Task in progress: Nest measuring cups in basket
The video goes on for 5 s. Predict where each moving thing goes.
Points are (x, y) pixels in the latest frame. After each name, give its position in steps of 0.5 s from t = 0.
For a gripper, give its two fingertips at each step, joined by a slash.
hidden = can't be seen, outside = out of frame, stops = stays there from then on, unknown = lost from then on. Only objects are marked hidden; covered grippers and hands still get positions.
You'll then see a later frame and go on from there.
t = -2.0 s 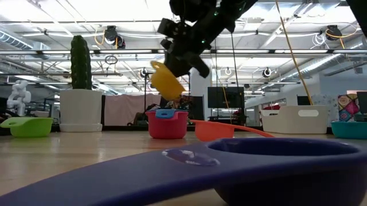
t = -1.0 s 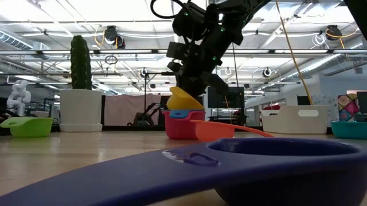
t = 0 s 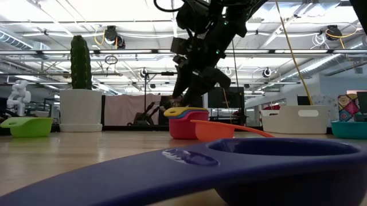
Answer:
lime green measuring cup: (29, 126) (29, 126) (29, 126) (29, 126) (29, 126) (29, 126) (29, 126) (28, 127) (33, 127) (67, 109) (129, 81)
robot's left gripper: outside outside outside (84, 50)/(84, 50) (41, 62)/(42, 62) (44, 102)/(48, 104) (41, 103)/(57, 113) (36, 121)/(48, 127) (50, 132)/(54, 134) (87, 120)/(87, 121) (153, 60)/(153, 60)
robot's right gripper: (181, 103)/(174, 96) (233, 78)/(219, 76) (304, 94)/(287, 92) (315, 89)/(299, 88) (309, 88)/(294, 87) (314, 95)/(298, 93) (316, 96)/(301, 94) (323, 97)/(307, 95) (326, 97)/(310, 96) (325, 97)/(309, 96) (329, 97)/(313, 96)

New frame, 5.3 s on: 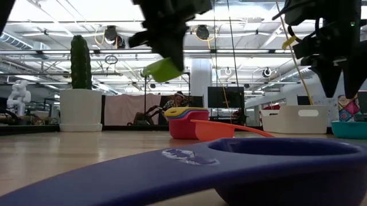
lime green measuring cup: (163, 70) (179, 85) (181, 88) (183, 93) (184, 99) (184, 106) (185, 109) (185, 112) stops
robot's left gripper: (182, 70)/(182, 70) (196, 87)/(197, 87) (198, 90)/(198, 90) (200, 99)/(200, 99) (202, 98)/(204, 98) (199, 98)/(206, 98) (196, 98)/(210, 98) (218, 50)/(232, 46) outside outside outside
robot's right gripper: (348, 98)/(329, 96) (346, 90)/(329, 89) (344, 86)/(328, 86) (345, 86)/(329, 86) (345, 86)/(329, 86) (345, 86)/(329, 86) (354, 87)/(336, 86) (354, 92)/(338, 89) (361, 96)/(349, 92) (353, 103)/(341, 100) (359, 112)/(345, 108)

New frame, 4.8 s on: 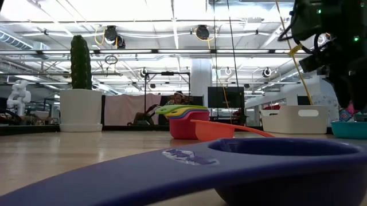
teal measuring cup: (351, 130) (351, 130) (351, 130) (351, 130) (351, 130) (348, 130) (346, 129) (347, 119) (326, 81) (305, 42) (286, 12)
robot's left gripper: outside outside outside outside outside outside outside outside (202, 15)/(210, 13) (235, 13)/(244, 19) (241, 9)/(249, 17)
robot's right gripper: (357, 109)/(344, 106) (360, 114)/(347, 109) (351, 116)/(340, 113) (351, 116)/(342, 113) (362, 127)/(353, 122) (358, 135)/(351, 131) (360, 135)/(358, 135) outside outside outside outside

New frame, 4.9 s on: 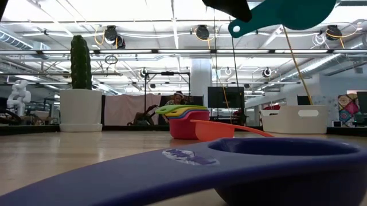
teal measuring cup: (288, 11) (278, 12) (268, 13) (250, 20) (202, 51) (181, 75) (179, 85) (178, 91) (178, 97) stops
robot's left gripper: (241, 8)/(249, 17) (240, 16)/(247, 24) (242, 29)/(242, 29) (214, 44)/(214, 44) (162, 66)/(162, 66) (151, 77)/(152, 78) (147, 89)/(147, 90) (146, 90)/(147, 93) (145, 98)/(147, 102) (142, 99)/(144, 102) (143, 87)/(145, 90)
robot's right gripper: outside outside outside outside (313, 28)/(290, 26) (295, 26)/(276, 30) (252, 46)/(244, 49) (241, 44)/(235, 50) (241, 44)/(235, 50) (242, 46)/(236, 52) (244, 49)/(237, 54)

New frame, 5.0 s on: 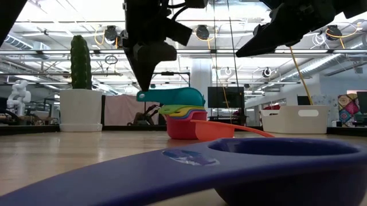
teal measuring cup: (175, 97) (175, 97) (175, 97) (176, 98) (178, 99) (174, 99) (175, 98) (189, 93) (180, 106) (177, 111) (177, 111)
robot's left gripper: (143, 87)/(145, 90) (152, 67)/(154, 70) (169, 86)/(171, 89) (180, 89)/(181, 92) (184, 79)/(186, 81) (187, 73)/(189, 76) (189, 79)/(191, 82) (196, 94)/(198, 97) (193, 89)/(193, 89) (161, 89)/(161, 91) (166, 107)/(166, 107)
robot's right gripper: (244, 49)/(237, 54) (243, 57)/(237, 62) (244, 58)/(238, 63) (243, 59)/(238, 63) (242, 64)/(237, 68) (250, 78)/(243, 81) (245, 69)/(238, 73) (244, 70)/(238, 73) (244, 70)/(238, 73) (250, 68)/(241, 73) (259, 71)/(247, 75)

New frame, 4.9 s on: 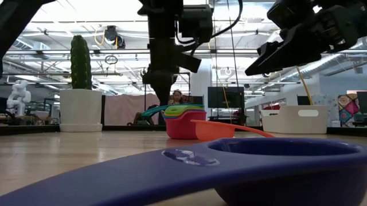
robot's left gripper: (167, 103)/(167, 104) (156, 111)/(156, 111) (151, 104)/(151, 103) (153, 105)/(153, 104) (167, 103)/(167, 102) (165, 72)/(165, 72) (143, 104)/(143, 104) (158, 109)/(159, 109) (163, 108)/(163, 108) (145, 82)/(146, 81) (164, 23)/(164, 20)
robot's right gripper: (258, 68)/(246, 72) (260, 73)/(248, 77) (260, 72)/(248, 76) (260, 73)/(249, 77) (260, 73)/(248, 77) (260, 73)/(248, 77) (261, 73)/(249, 77) (260, 71)/(248, 76) (260, 71)/(248, 76) (259, 73)/(248, 77) (245, 86)/(232, 84)

